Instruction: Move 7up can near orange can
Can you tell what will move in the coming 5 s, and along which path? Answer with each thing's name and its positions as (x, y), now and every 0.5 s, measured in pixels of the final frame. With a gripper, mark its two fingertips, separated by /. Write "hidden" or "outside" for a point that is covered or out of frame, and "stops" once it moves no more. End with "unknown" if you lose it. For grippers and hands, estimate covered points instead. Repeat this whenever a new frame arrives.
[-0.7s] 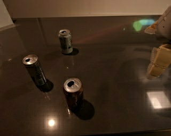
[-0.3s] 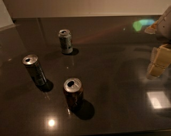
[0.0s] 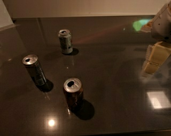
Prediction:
white and green 7up can: (66, 42) (66, 42) (66, 42) (66, 42) (66, 42) (66, 42) (66, 42) (66, 42) (66, 41) (67, 41) (71, 40)
robot gripper: (145, 76)/(141, 30) (122, 67)/(120, 25) (100, 61)/(103, 23) (86, 57)/(94, 23) (76, 54)/(87, 24) (68, 52)/(82, 25) (64, 50)/(77, 26) (61, 48)/(72, 27) (61, 45)/(68, 31) (62, 43)/(67, 33) (67, 42)/(71, 32)

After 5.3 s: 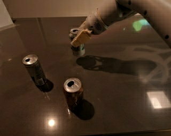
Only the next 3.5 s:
white and green 7up can: (77, 42) (86, 49) (92, 57) (90, 65) (88, 74) (87, 80) (88, 83) (87, 82)
robot gripper: (72, 45)/(76, 33) (82, 52)/(85, 38) (90, 61)/(91, 44) (90, 71)/(87, 54) (89, 80)/(82, 63) (89, 88)/(79, 70) (89, 91)/(79, 74) (87, 90)/(78, 72)

